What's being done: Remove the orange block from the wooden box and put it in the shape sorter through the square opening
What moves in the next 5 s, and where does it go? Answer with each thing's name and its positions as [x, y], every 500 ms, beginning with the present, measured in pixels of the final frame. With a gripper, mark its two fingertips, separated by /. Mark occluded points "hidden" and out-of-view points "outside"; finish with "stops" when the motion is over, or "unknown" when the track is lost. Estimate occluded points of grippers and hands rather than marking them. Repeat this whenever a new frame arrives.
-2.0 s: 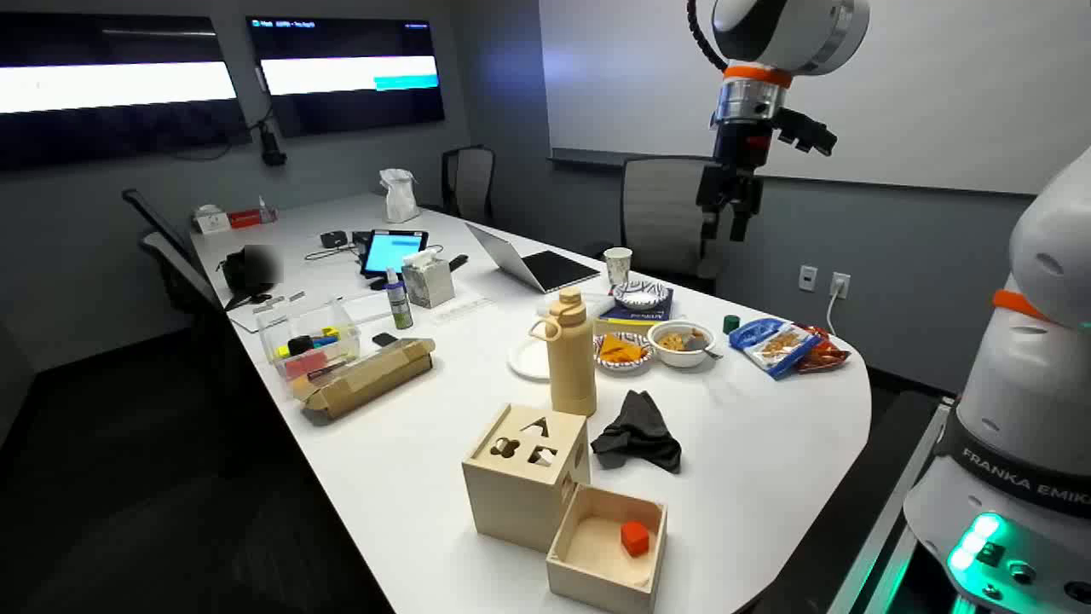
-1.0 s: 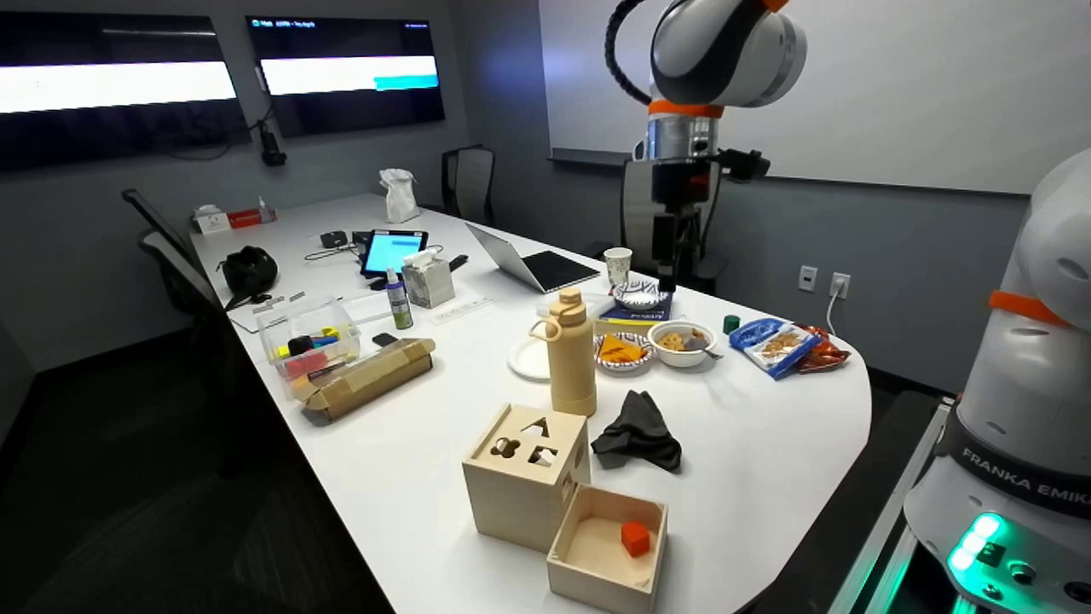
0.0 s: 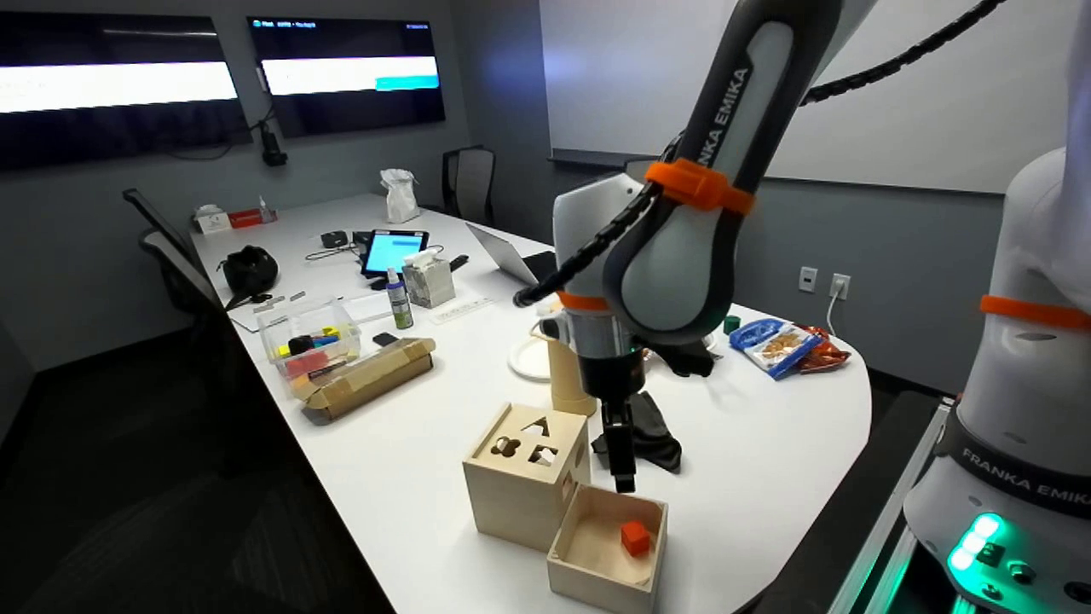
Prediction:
orange block: [634, 539] [634, 539] [635, 539] [638, 537] [640, 532] [640, 529] [635, 530] [634, 528] [635, 524] stops
open wooden box: [607, 549] [607, 549] [607, 549] [611, 547] [614, 546] [618, 544] [620, 543] [623, 542] stops
gripper: [620, 441]/[626, 487] [621, 484]/[629, 533] [620, 503]/[623, 552] [622, 509]/[626, 555] [623, 507]/[636, 553] [623, 503]/[646, 547] [618, 503]/[651, 545] [617, 498]/[658, 536] [615, 499]/[662, 530] stops

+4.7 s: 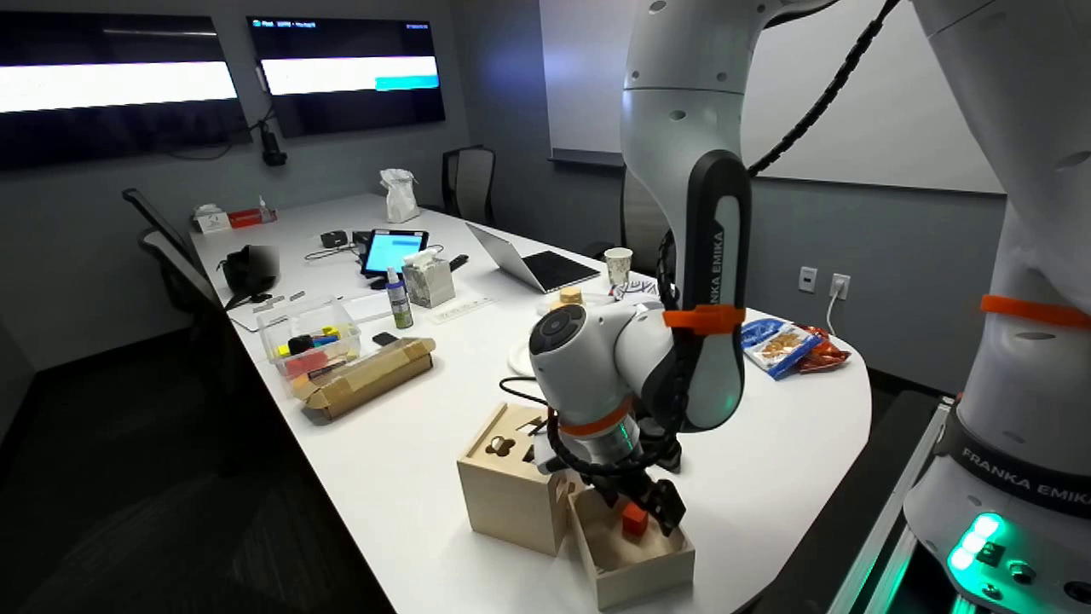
gripper: [614, 503]/[665, 527] [610, 499]/[662, 521] [610, 499]/[661, 518] [618, 503]/[659, 517] [620, 502]/[631, 507] [619, 499]/[656, 515] [624, 496]/[679, 520] [623, 494]/[678, 520] [623, 488]/[675, 519] [628, 491]/[676, 525] [627, 497]/[676, 530]

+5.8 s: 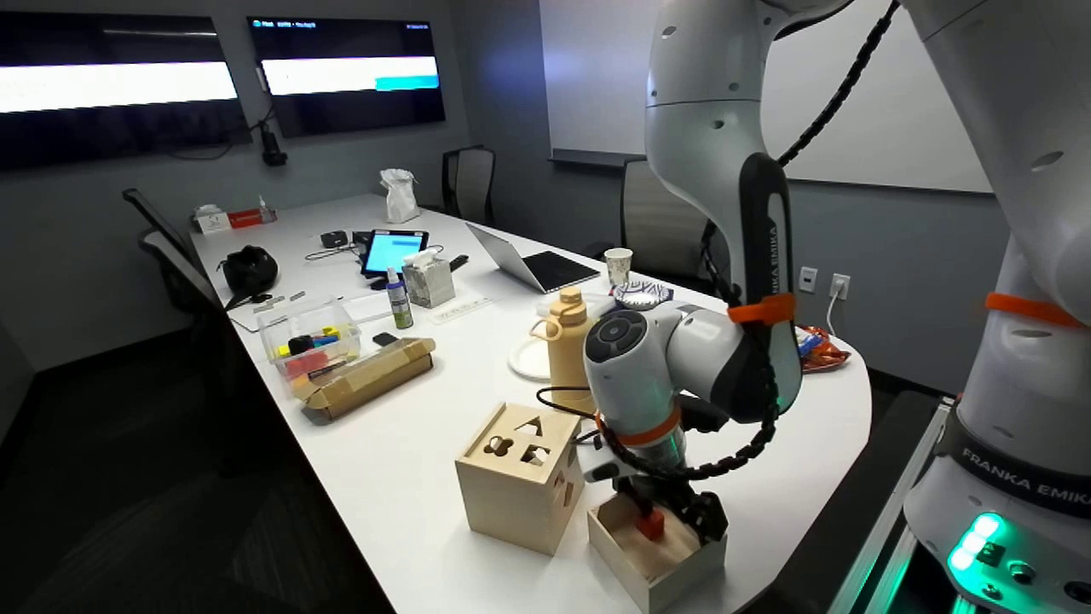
gripper: [646, 514]/[702, 541] [651, 518]/[708, 542] [644, 504]/[701, 527] [645, 491]/[702, 517] [633, 512]/[674, 555] [632, 506]/[645, 554] [645, 487]/[630, 526] [649, 482]/[626, 517] [645, 480]/[614, 515] [654, 495]/[615, 529] [651, 504]/[609, 533]

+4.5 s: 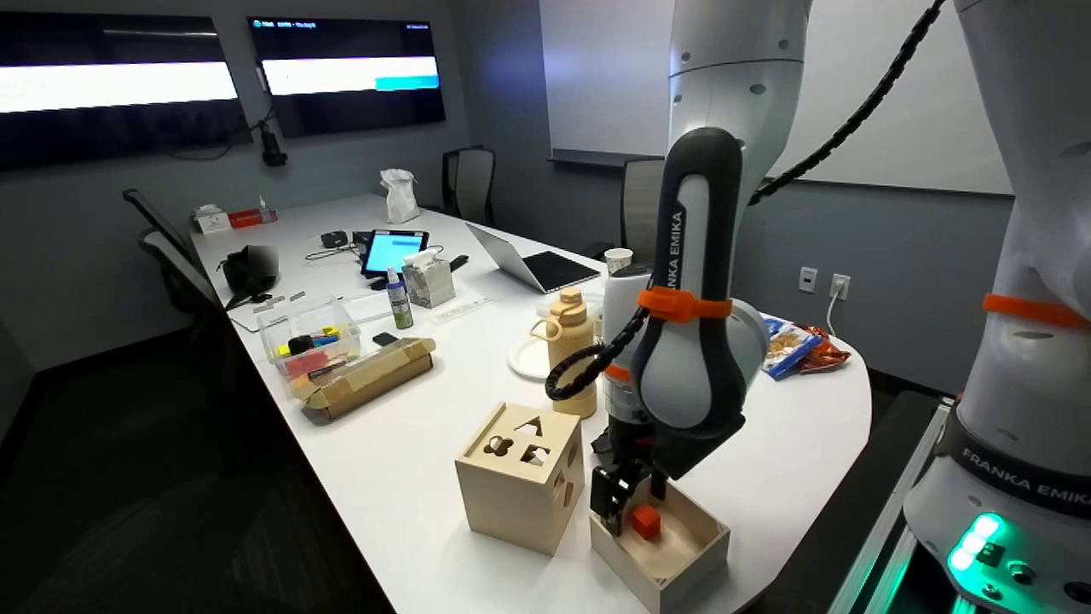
orange block: [646, 522] [645, 523] [643, 524] [636, 525] [622, 528] stops
open wooden box: [658, 548] [654, 549] [652, 550] [646, 550] [634, 549] stops
gripper: [655, 497]/[616, 530] [650, 503]/[608, 532] [646, 503]/[601, 528] [644, 517]/[594, 537] [647, 530]/[591, 545] [665, 537]/[603, 554] [671, 504]/[614, 524] [672, 492]/[621, 514] [678, 504]/[629, 530] [680, 509]/[631, 538] [665, 513]/[618, 545]

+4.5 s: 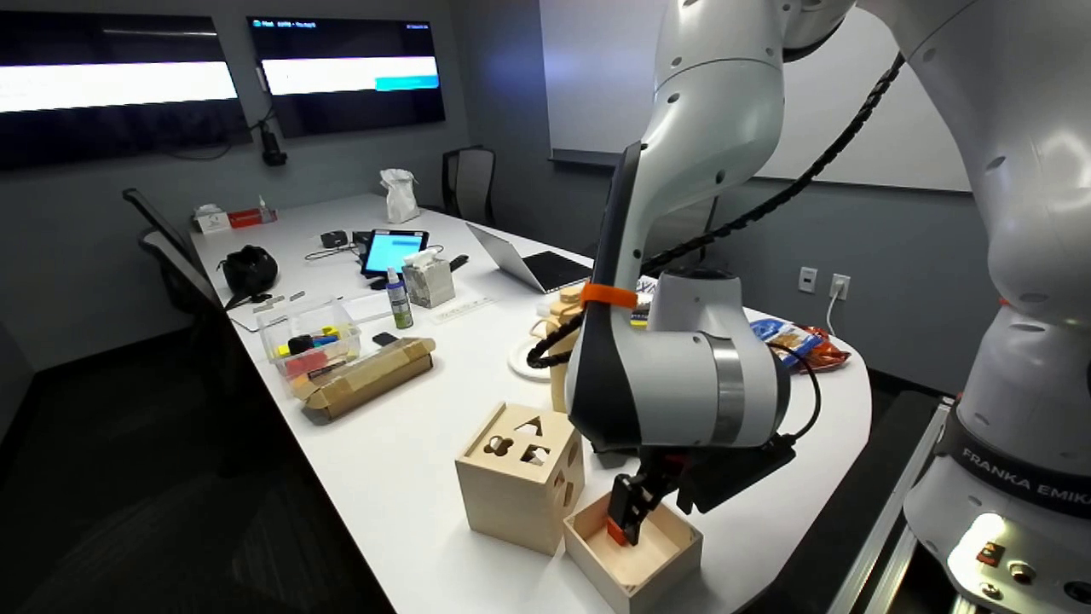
orange block: [620, 527] [620, 527] [620, 527] [620, 527] [620, 527] [620, 526] [619, 526] [619, 524] [621, 506] [623, 488] [609, 463]
gripper: [679, 509]/[631, 538] [664, 513]/[617, 546] [650, 507]/[604, 539] [642, 508]/[596, 540] [640, 507]/[594, 539] [638, 516]/[598, 544] [627, 518]/[602, 535] [624, 517]/[608, 528] [634, 527]/[617, 540] [646, 499]/[631, 517] [605, 450]/[595, 470]

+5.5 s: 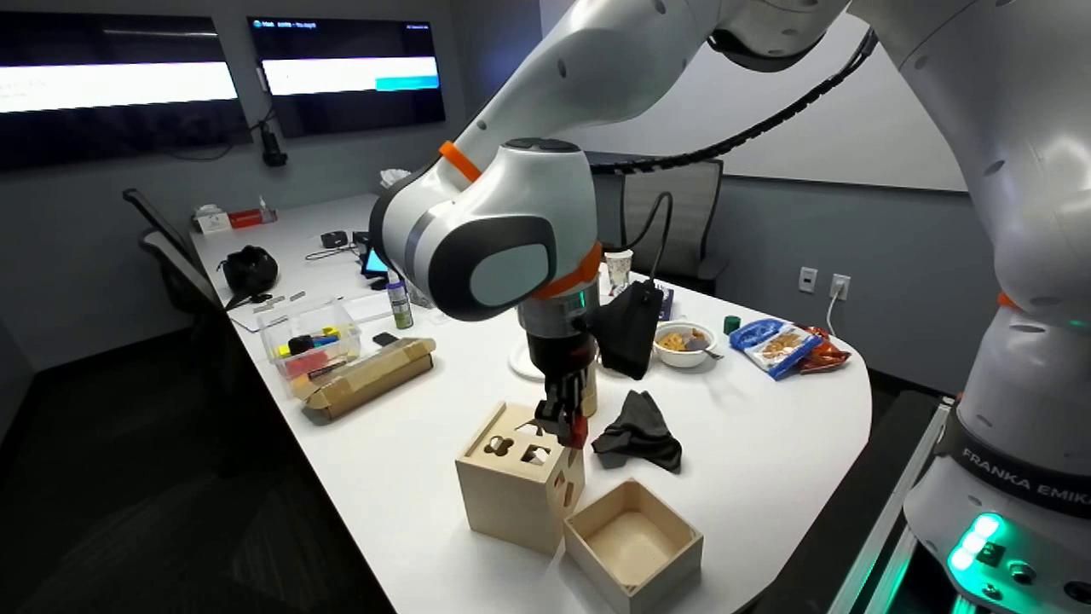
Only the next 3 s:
orange block: [573, 430] [550, 428] [535, 444] stops
gripper: [572, 420]/[565, 438] [549, 420]/[542, 437] [535, 435]/[527, 452] [537, 435]/[529, 452] [537, 433]/[527, 450] [538, 439]/[529, 455] [539, 440]/[528, 459]

